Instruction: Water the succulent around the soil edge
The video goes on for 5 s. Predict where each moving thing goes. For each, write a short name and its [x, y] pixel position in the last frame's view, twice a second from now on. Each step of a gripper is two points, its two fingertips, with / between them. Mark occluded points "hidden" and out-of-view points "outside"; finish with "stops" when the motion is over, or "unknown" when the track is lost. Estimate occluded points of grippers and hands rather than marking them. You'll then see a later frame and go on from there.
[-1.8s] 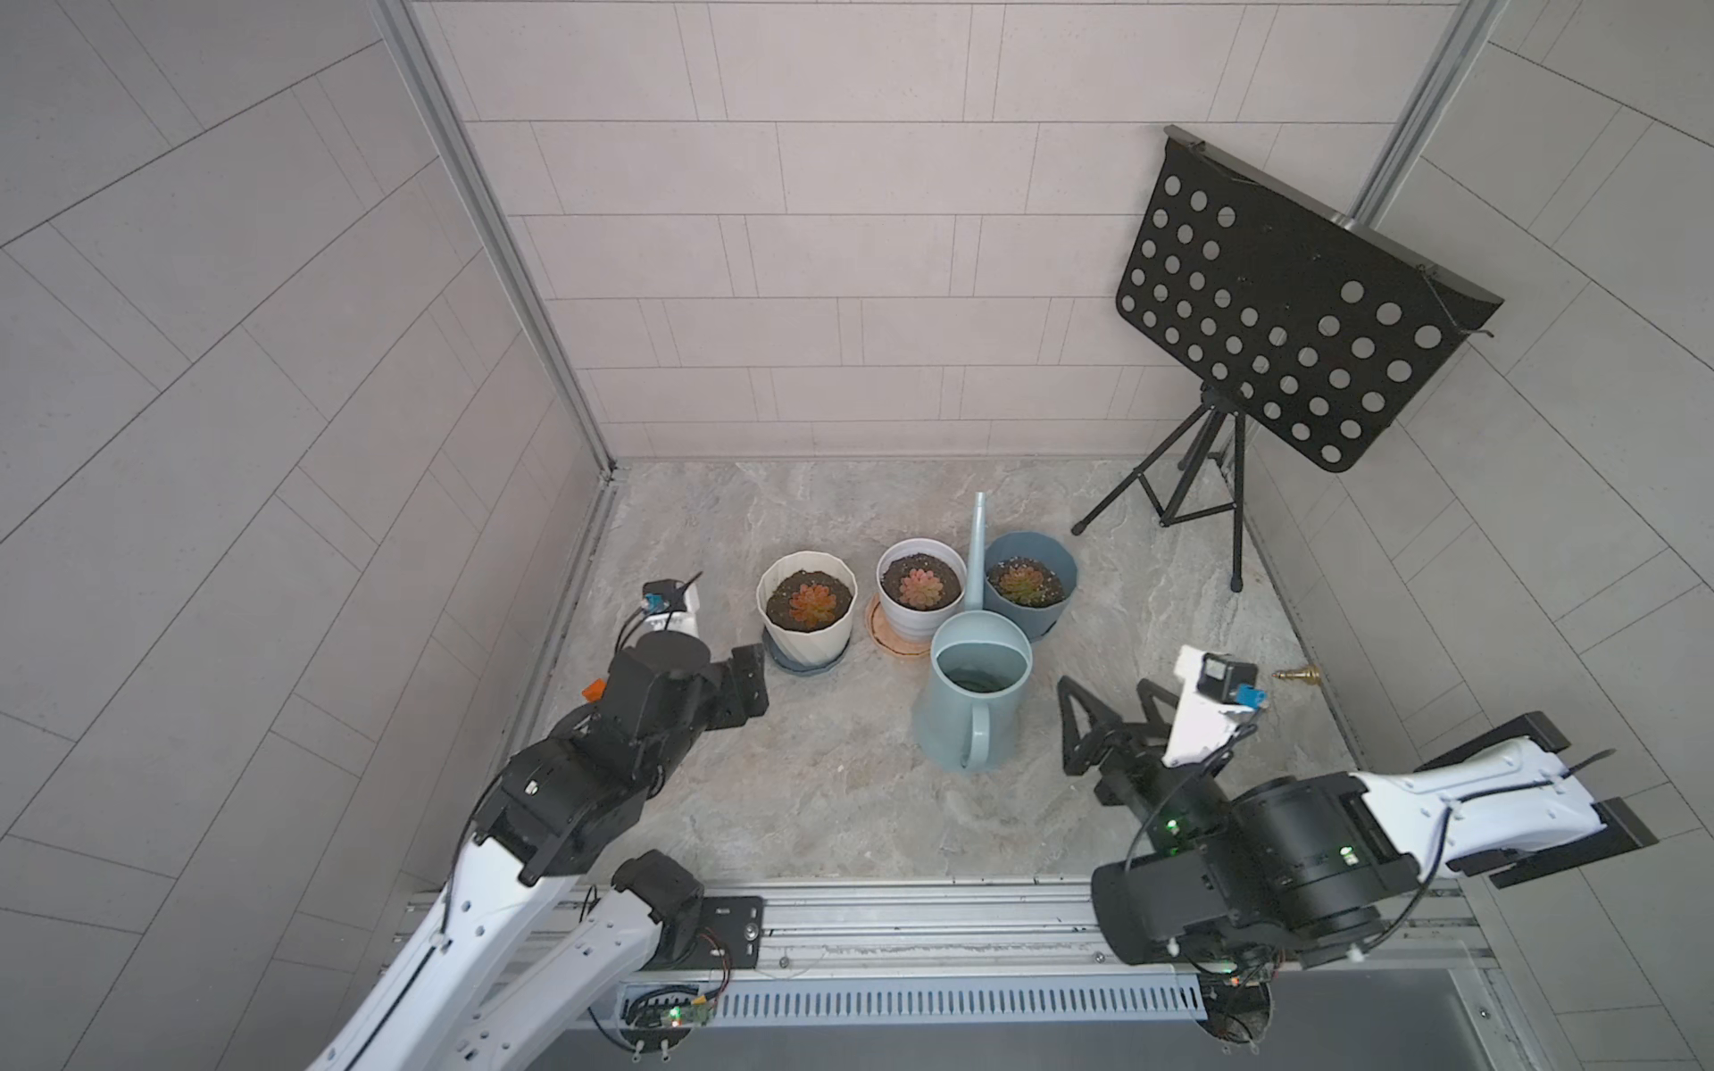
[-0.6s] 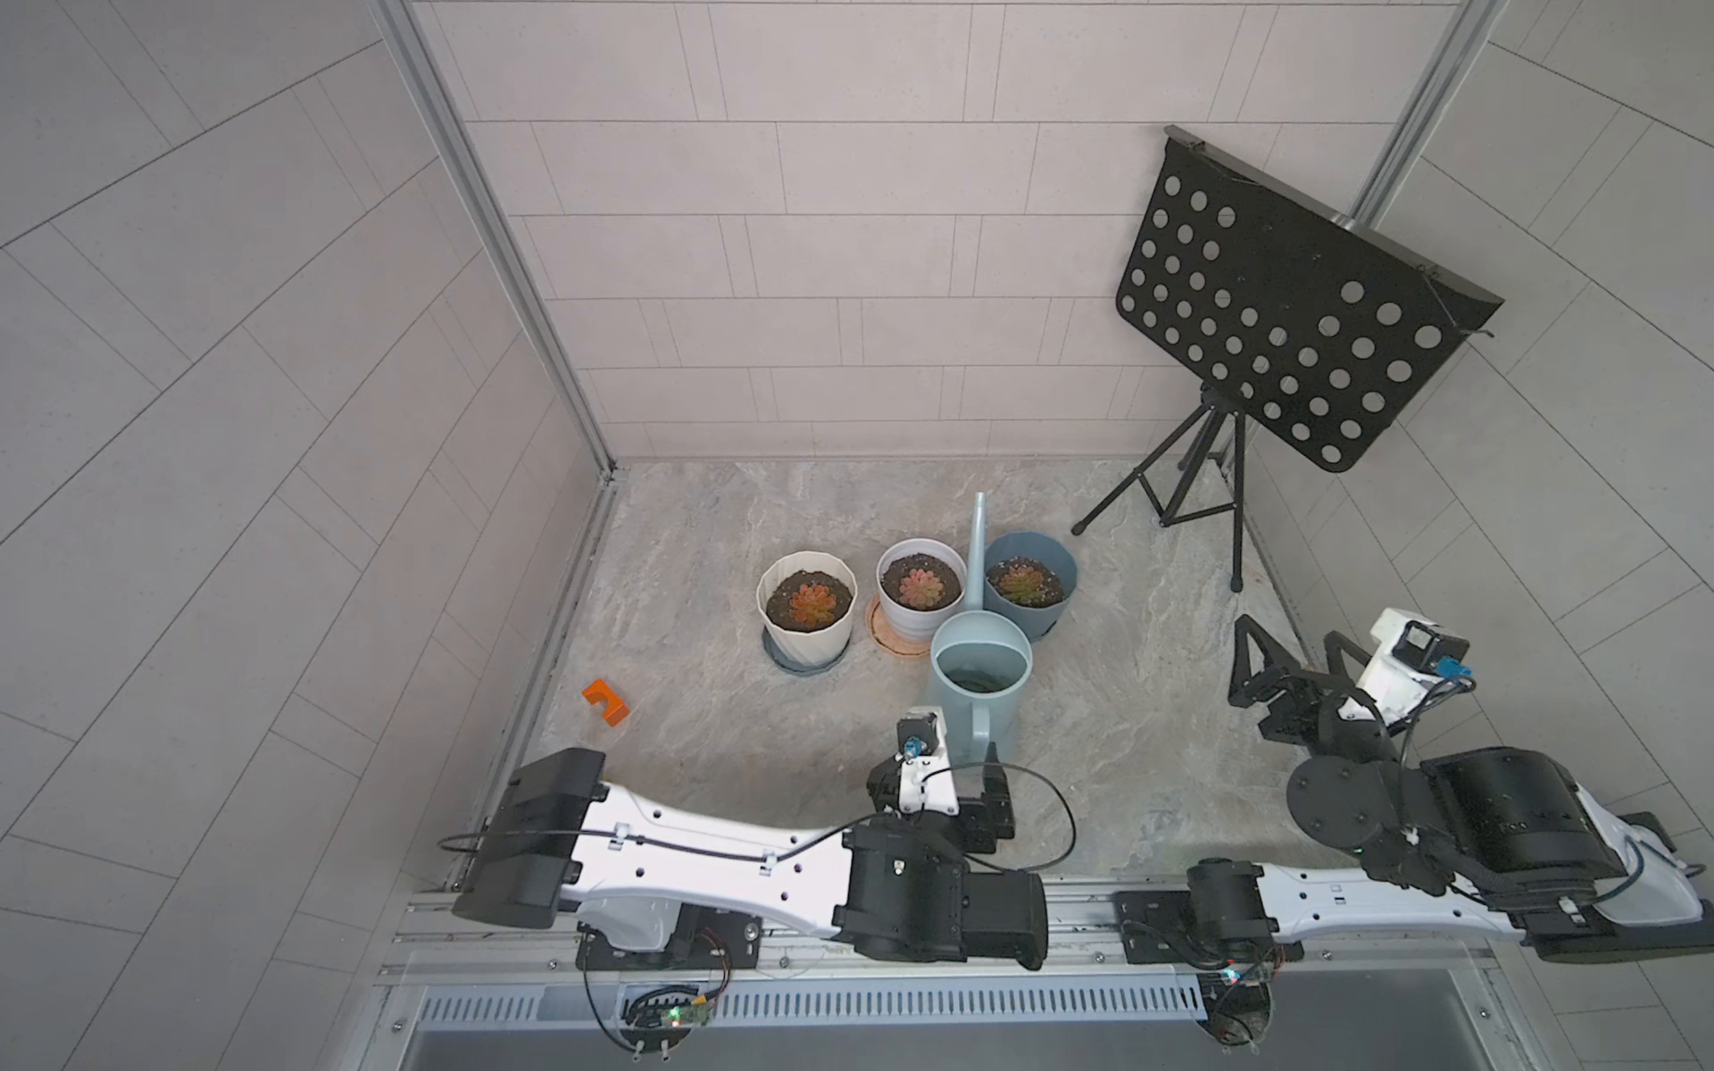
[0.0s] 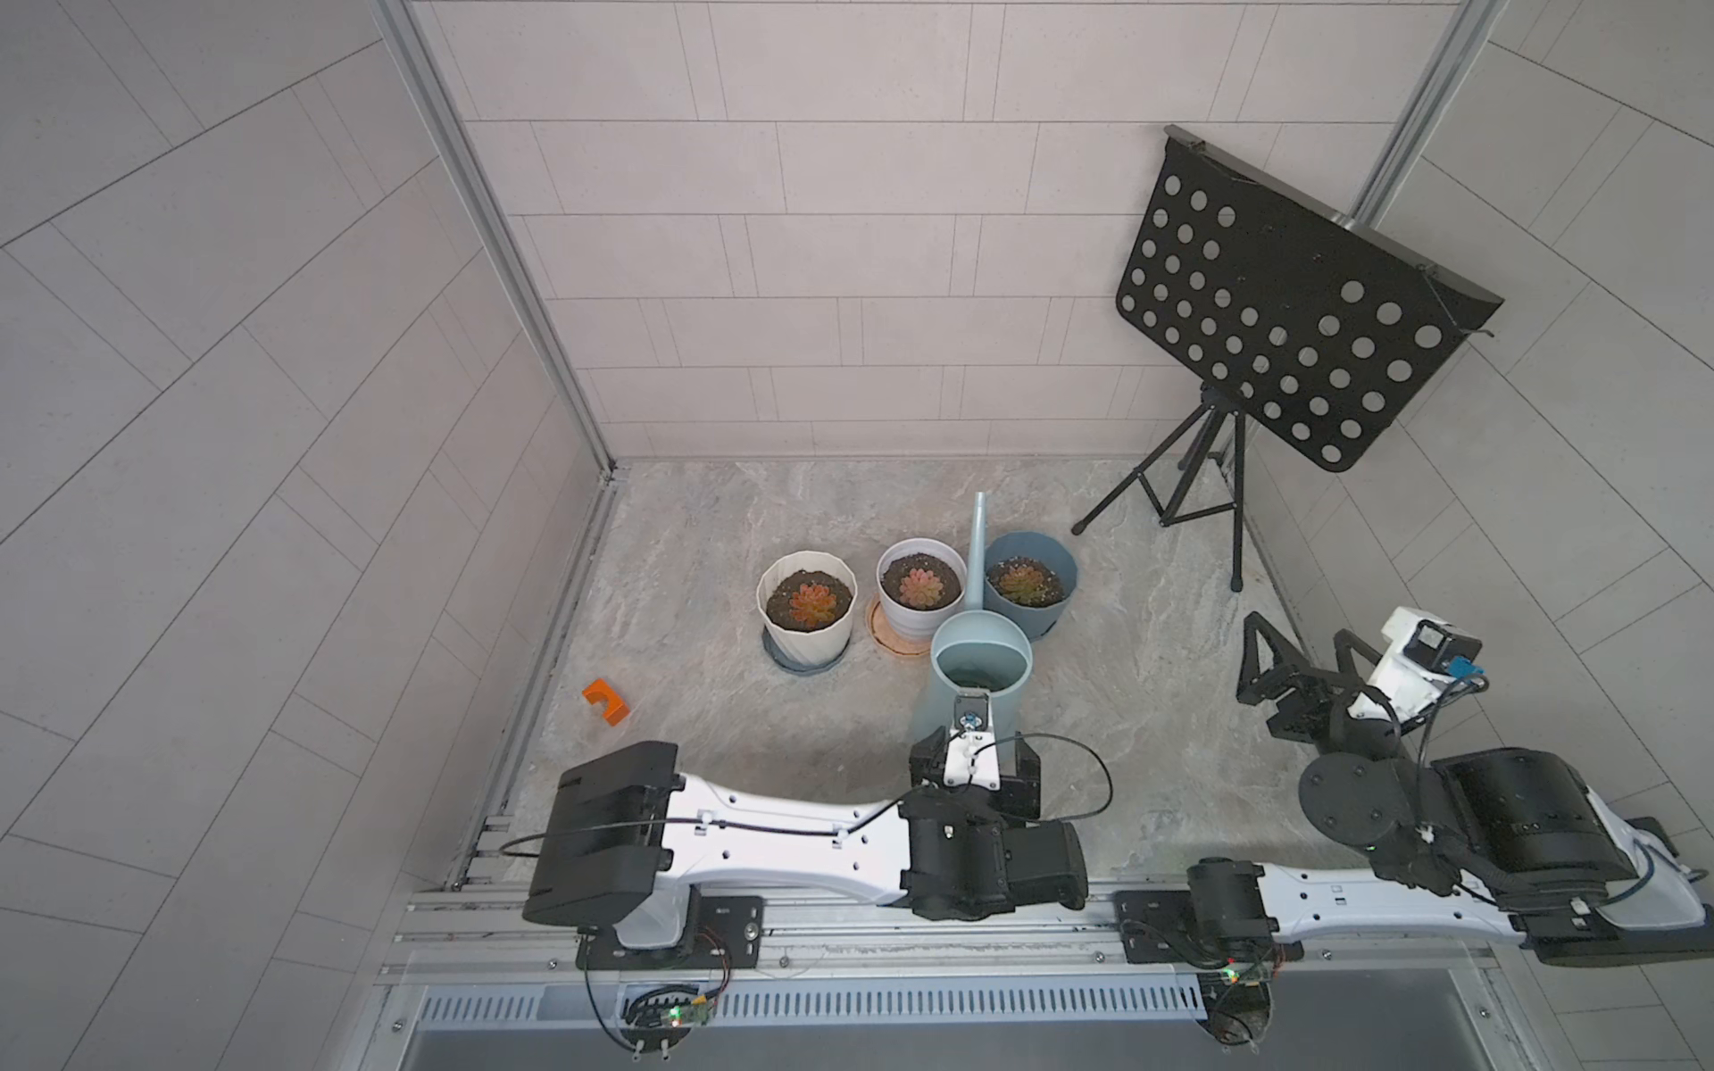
light blue watering can: [972, 677] [972, 677] [963, 679] [969, 689] [868, 516] [787, 504] [635, 557] [623, 629] [611, 643] [635, 657] [647, 665]
left gripper: [943, 726]/[1018, 731] [967, 720]/[988, 720] [950, 718]/[971, 718] [918, 725]/[939, 730] [818, 563]/[839, 572] [763, 497]/[782, 508] [620, 579]/[638, 589] [614, 661]/[630, 672] [607, 677]/[623, 688] [636, 685]/[650, 696] [649, 690]/[663, 701]
right gripper: [1251, 613]/[1339, 632] [1251, 610]/[1339, 629] [1251, 610]/[1339, 629] [1251, 612]/[1341, 628] [1226, 601]/[1329, 608] [1217, 596]/[1324, 602] stops

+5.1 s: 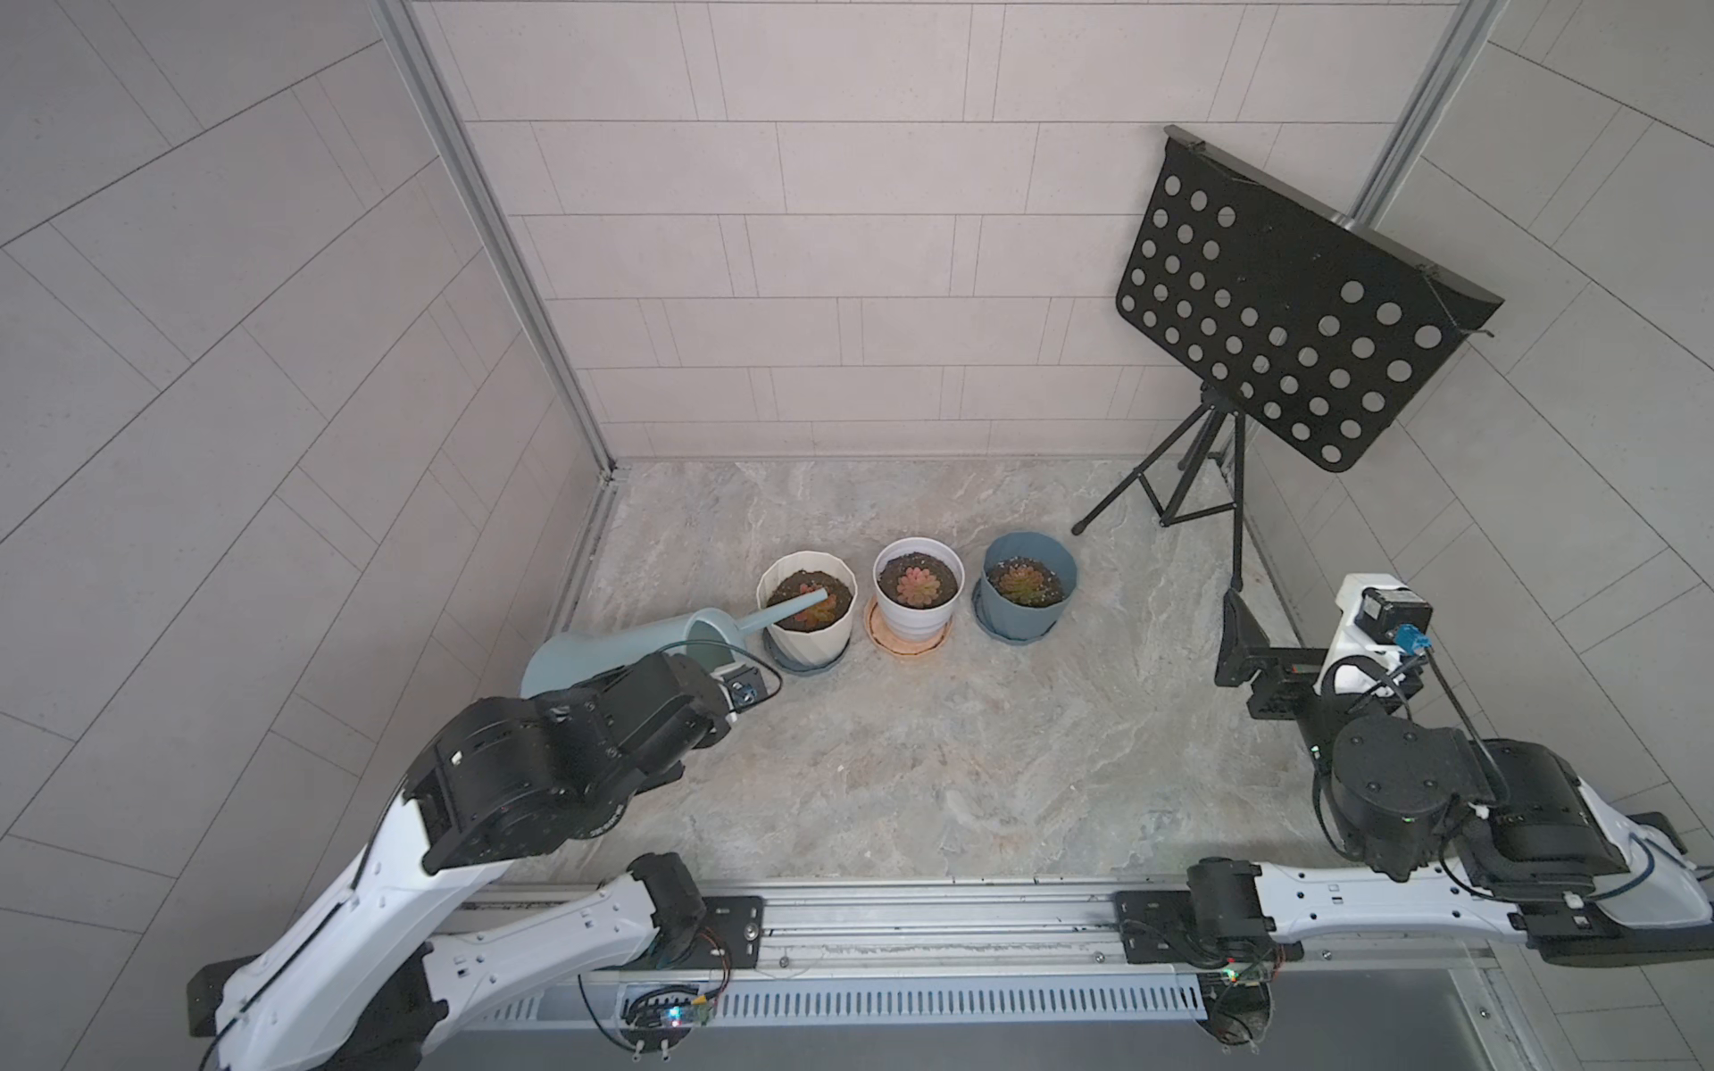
light blue watering can: [648, 667] [658, 667] [661, 659] [664, 650] [666, 638] [668, 625] [661, 616] [649, 613] [640, 616] [628, 623] [610, 636]
left gripper: [651, 691]/[664, 702] [666, 686]/[679, 696] [670, 676]/[684, 686] [674, 664]/[687, 675] [677, 653]/[690, 664] [679, 642]/[693, 653] [672, 635]/[686, 645] [660, 632]/[673, 643] [651, 637]/[664, 647] [639, 644]/[653, 655] [619, 660]/[632, 670]

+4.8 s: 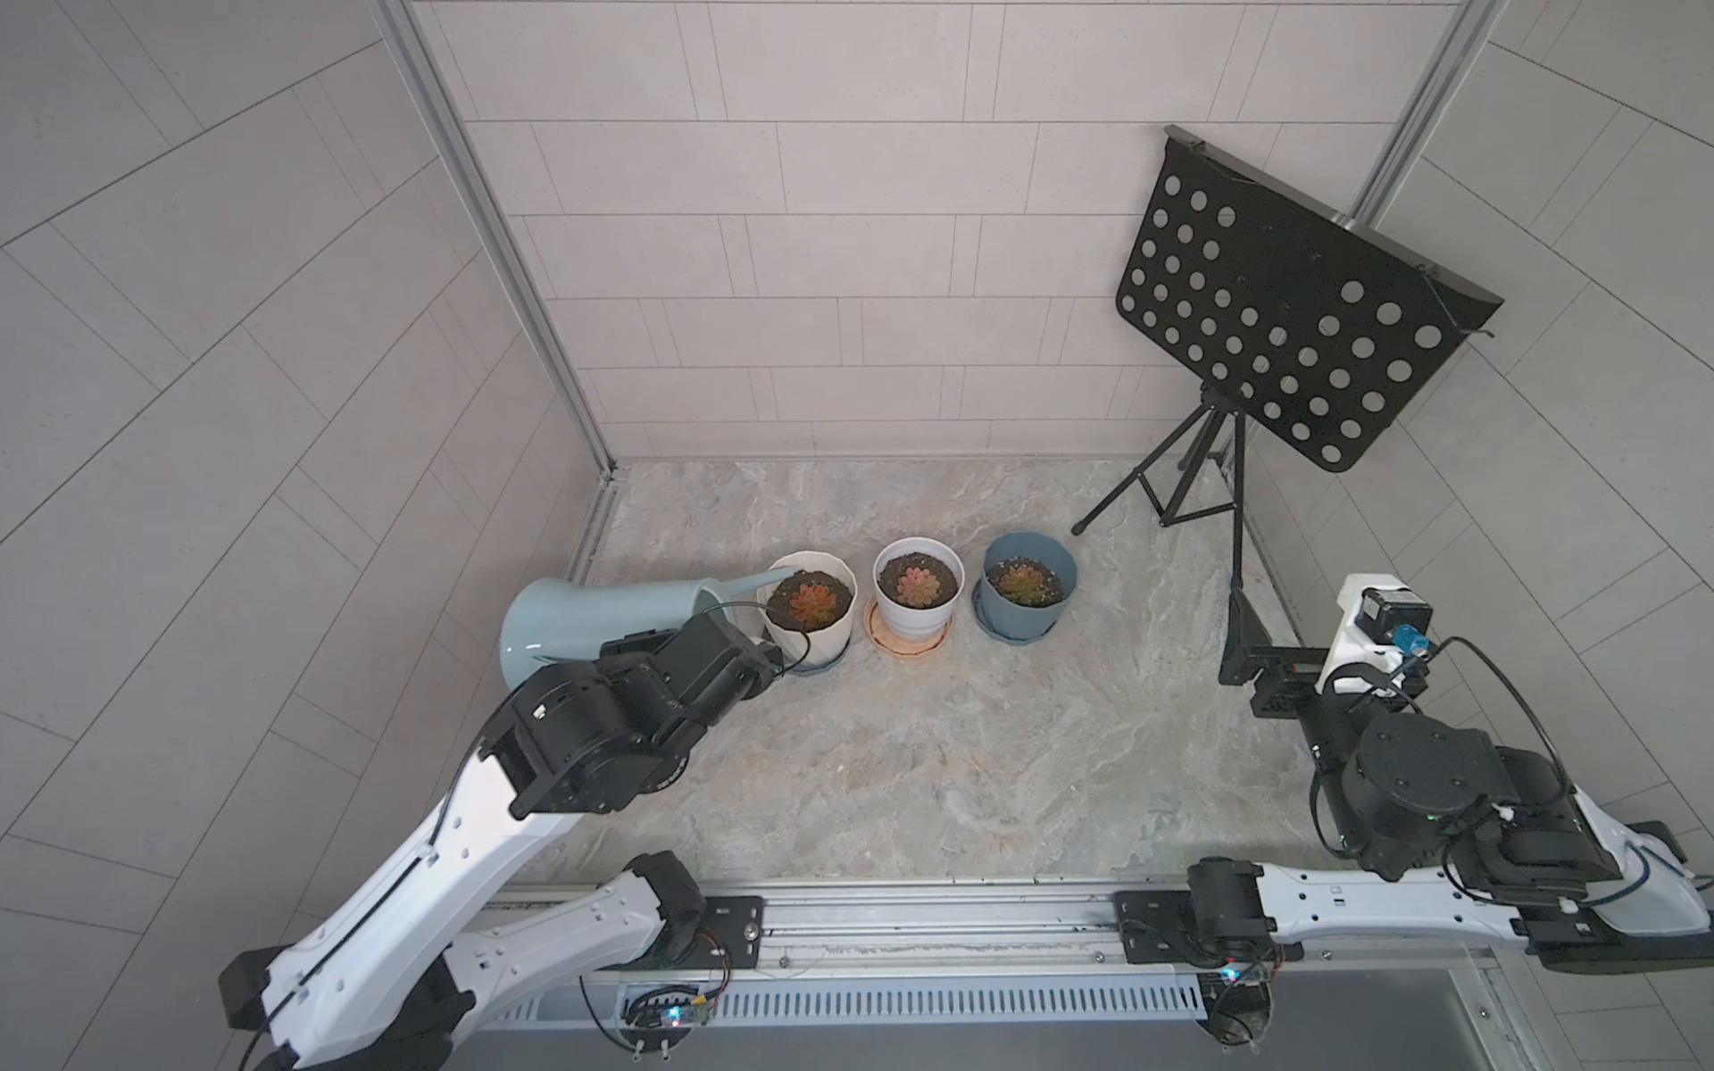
light blue watering can: [616, 632] [597, 645] [584, 661] [587, 669] [590, 671] [590, 667] [587, 659] [592, 659] [604, 669] [616, 665] [629, 654]
left gripper: [627, 653]/[640, 664] [603, 672]/[616, 683] [578, 691]/[592, 702] [576, 702]/[589, 712] [578, 703]/[591, 714] [579, 701]/[593, 712] [581, 696]/[594, 707] [579, 699]/[592, 709] [576, 706]/[589, 717] [586, 703]/[600, 713] [601, 690]/[614, 700]

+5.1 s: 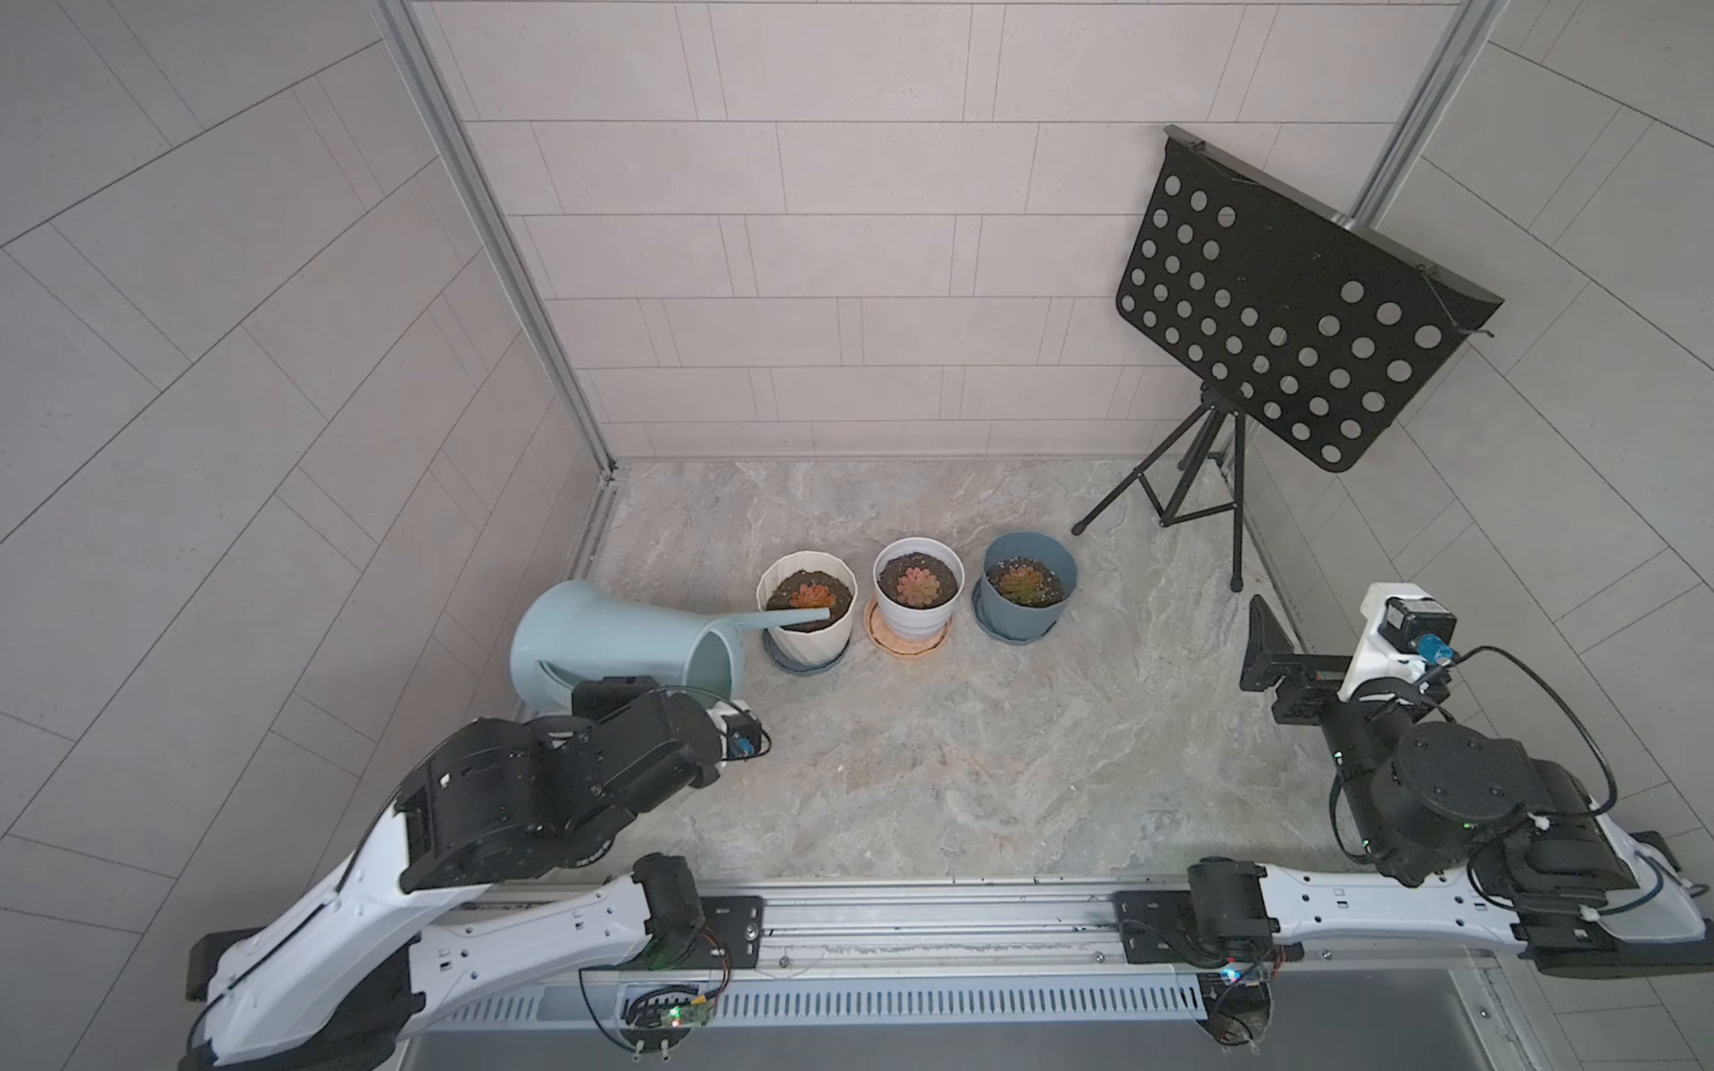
light blue watering can: [632, 651] [637, 643] [666, 625] [669, 610] [664, 601] [678, 595] [767, 580] [906, 673] [956, 681] stops
left gripper: [605, 685]/[619, 696] [611, 680]/[624, 691] [644, 667]/[658, 677] [657, 655]/[670, 666] [660, 643]/[673, 654] [664, 637]/[678, 648] [678, 634]/[696, 648] [833, 709]/[852, 719] [917, 736]/[938, 744] [926, 738]/[949, 741] [917, 727]/[955, 734]

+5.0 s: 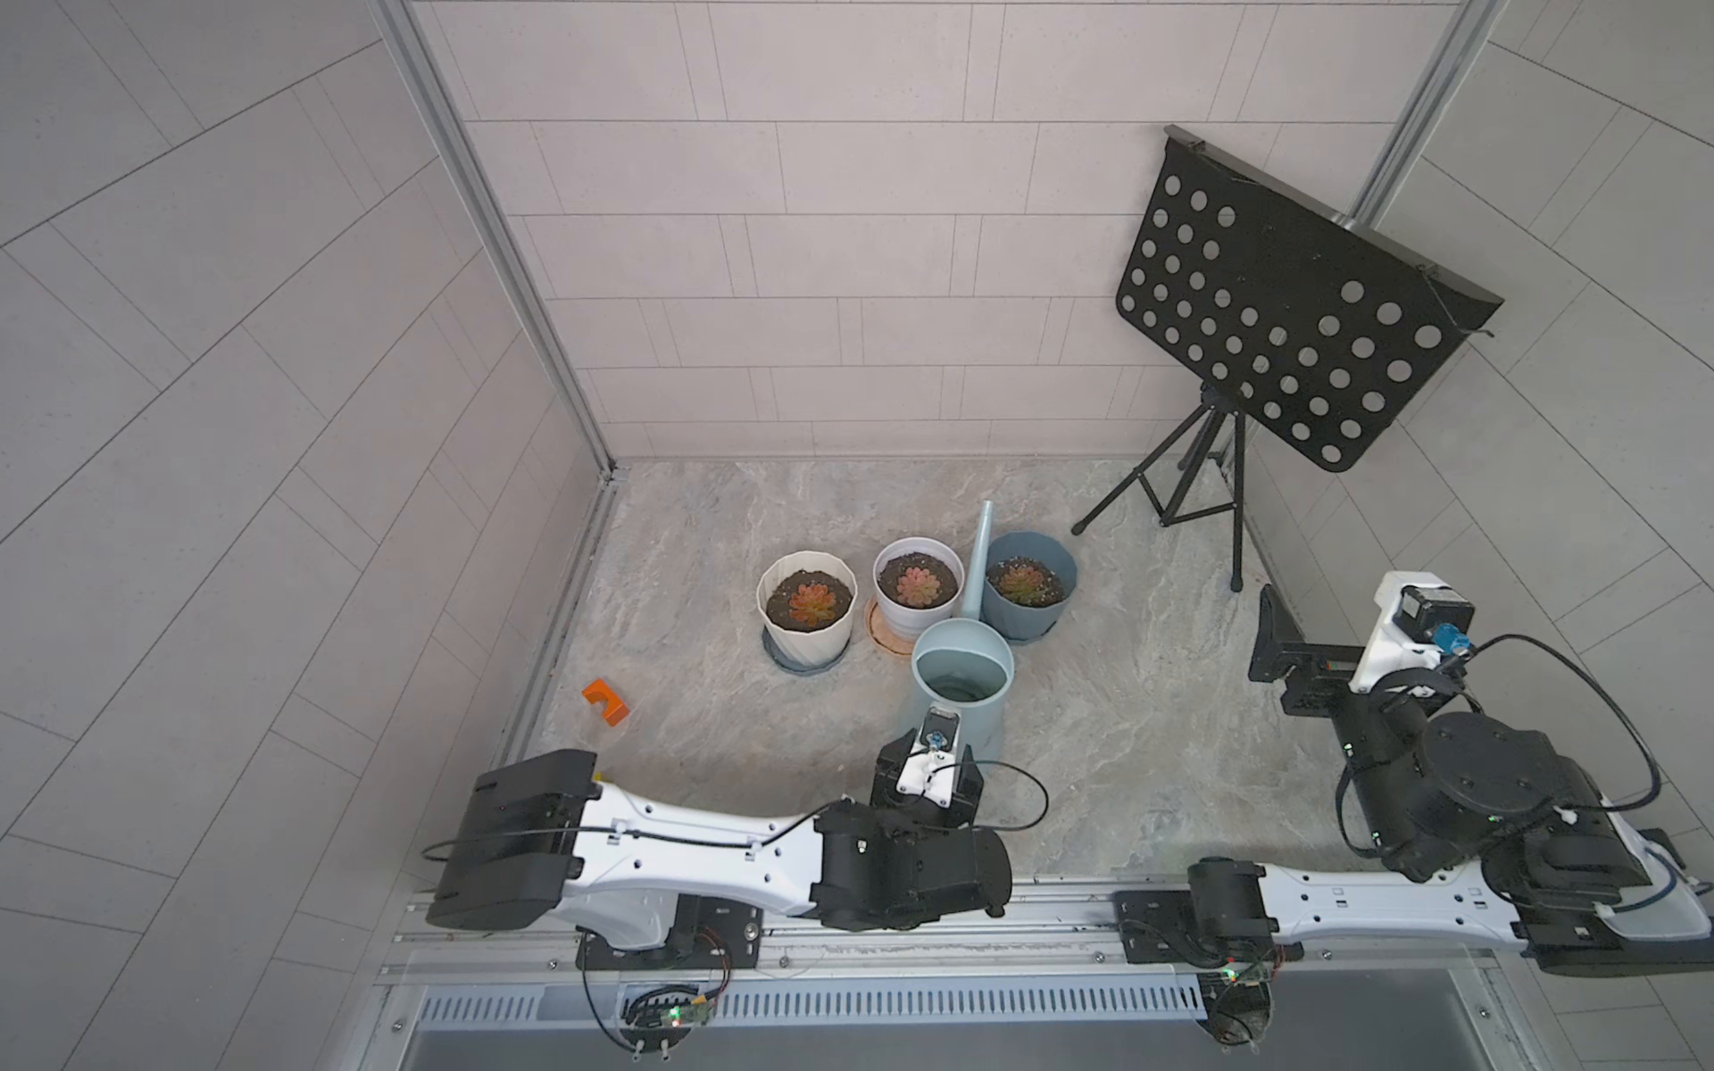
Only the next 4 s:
left gripper: [924, 731]/[956, 736] [819, 677]/[940, 696] [517, 592]/[624, 557] [568, 629]/[686, 597] [595, 667]/[715, 632] [639, 631]/[737, 616] [648, 614]/[742, 603] stops
right gripper: [1264, 584]/[1377, 594] [1031, 527]/[1114, 506] [1197, 554]/[1291, 560] [1157, 602]/[1243, 610] [1152, 594]/[1235, 600] [1131, 592]/[1215, 598] [1117, 602]/[1202, 609] stops

